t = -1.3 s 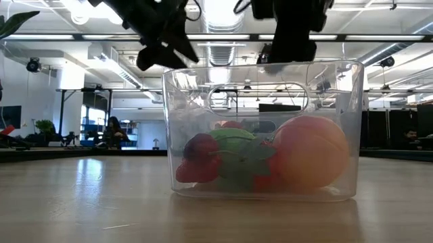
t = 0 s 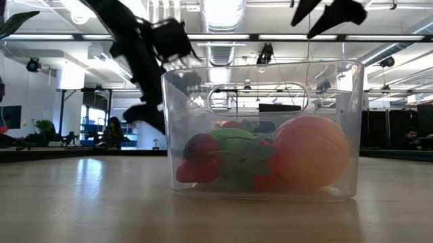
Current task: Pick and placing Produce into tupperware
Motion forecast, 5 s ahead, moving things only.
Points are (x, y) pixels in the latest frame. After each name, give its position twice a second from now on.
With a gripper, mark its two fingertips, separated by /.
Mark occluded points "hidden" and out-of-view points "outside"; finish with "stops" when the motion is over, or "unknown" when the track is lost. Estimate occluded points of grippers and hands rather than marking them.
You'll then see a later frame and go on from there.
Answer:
robot's left gripper: (175, 137)/(186, 131) (186, 152)/(199, 146) (183, 160)/(197, 155) (188, 158)/(194, 156) (214, 107)/(220, 102) (232, 82)/(237, 69) (231, 88)/(248, 63) (209, 57)/(226, 33) (140, 77)/(158, 65) (127, 85)/(144, 74) (129, 82)/(146, 70)
robot's right gripper: (292, 27)/(306, 38) (303, 31)/(317, 39) (304, 41)/(318, 48) (303, 41)/(317, 48) (303, 40)/(317, 48) (303, 42)/(318, 50) (308, 50)/(324, 59) (309, 80)/(321, 88) (263, 122)/(274, 125) (242, 143)/(257, 147) (235, 155)/(250, 158)

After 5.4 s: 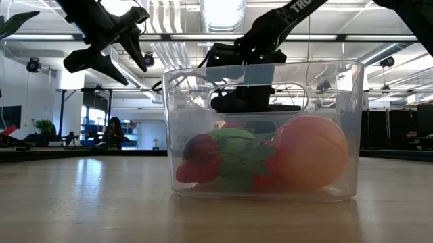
robot's left gripper: (129, 82)/(146, 71) (130, 84)/(146, 73) (132, 83)/(149, 71) (144, 93)/(161, 82) (170, 109)/(186, 97) (164, 121)/(184, 108) (203, 110)/(218, 95) (201, 98)/(198, 95) (197, 107)/(202, 107) (200, 115)/(194, 117) (204, 124)/(201, 125)
robot's right gripper: (238, 157)/(249, 159) (241, 162)/(248, 163) (252, 146)/(255, 147) (265, 47)/(267, 54) (267, 62)/(272, 78) (262, 24)/(275, 41) (274, 21)/(286, 34) (291, 36)/(304, 46) (305, 26)/(320, 35) (308, 32)/(323, 39) (311, 40)/(326, 46)

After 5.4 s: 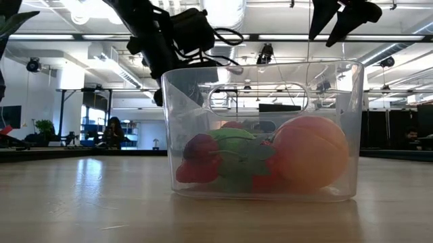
red apple: hidden hidden hidden hidden (217, 115) (241, 67) (259, 68) (272, 101) (280, 122) stops
robot's left gripper: (205, 136)/(202, 140) (200, 147)/(196, 151) (198, 154)/(193, 160) (197, 154)/(194, 159) (217, 125)/(217, 127) (242, 82)/(250, 60) (238, 103)/(261, 76) (234, 102)/(268, 69) (233, 7)/outside outside outside
robot's right gripper: (311, 40)/(326, 46) (311, 41)/(326, 46) (312, 41)/(326, 46) (311, 41)/(326, 46) (311, 41)/(326, 47) (317, 43)/(330, 47) (330, 36)/(342, 42) (335, 32)/(346, 39) (350, 25)/(355, 35) outside outside/(354, 11)

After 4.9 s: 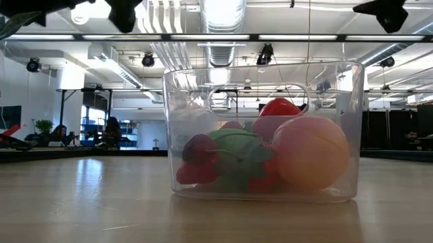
robot's left gripper: outside (118, 4)/outside (116, 45)/(97, 8) (115, 79)/(103, 42) (113, 99)/(104, 67) (112, 108)/(104, 78) stops
robot's right gripper: outside/(352, 9) (365, 11)/(361, 32) outside/(354, 6) (361, 3)/(344, 32) (356, 42)/(342, 64) stops

